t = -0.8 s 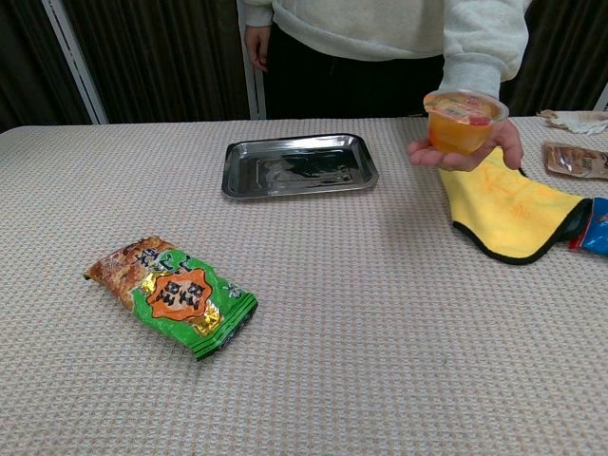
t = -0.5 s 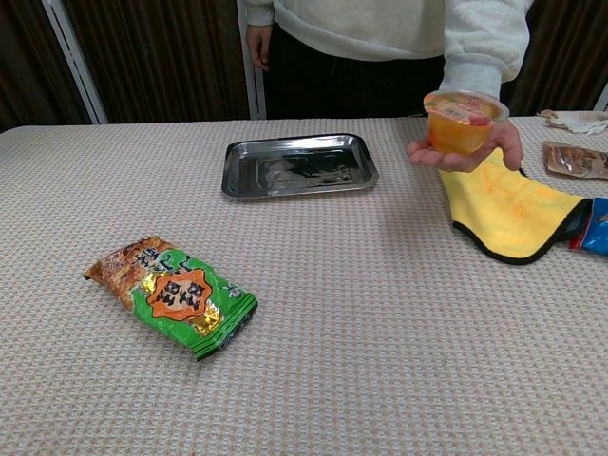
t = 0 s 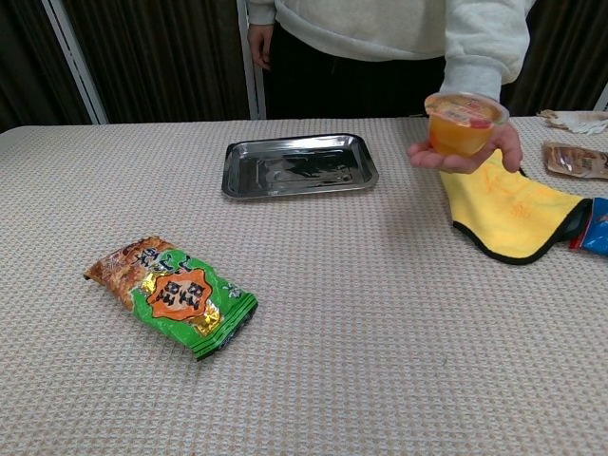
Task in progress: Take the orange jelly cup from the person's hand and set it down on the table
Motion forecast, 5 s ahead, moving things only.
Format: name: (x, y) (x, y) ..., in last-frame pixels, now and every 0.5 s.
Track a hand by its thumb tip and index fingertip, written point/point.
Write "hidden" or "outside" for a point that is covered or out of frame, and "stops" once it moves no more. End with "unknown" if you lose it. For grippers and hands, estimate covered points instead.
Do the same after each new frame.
orange jelly cup: (464, 123) (468, 123) (474, 124) (476, 123) (479, 122) (483, 111) (508, 79) (606, 140) (595, 256) (598, 284) (600, 306)
human hand on the left: (267, 63)/(269, 70) (268, 62)/(270, 70) (270, 61)/(272, 69) (271, 61)/(273, 68) (272, 60)/(274, 68) (272, 60)/(274, 67) (274, 61)/(275, 68) (275, 61)/(277, 67) stops
human hand on the right: (512, 169)/(447, 167) (513, 170)/(453, 166) (517, 172)/(460, 166) (516, 172)/(458, 168) (514, 172)/(455, 175) (518, 170)/(453, 176) (518, 168)/(447, 172) (512, 161)/(447, 166) (523, 149)/(458, 155) (525, 145)/(460, 152) (525, 142)/(462, 149)
black five-fingered robot hand: outside outside (519, 109)/(489, 40) (480, 129)/(449, 60) (454, 140)/(430, 90) (450, 125)/(440, 97) (465, 89)/(464, 66) (590, 153)/(583, 128) (565, 274)/(558, 245) outside outside

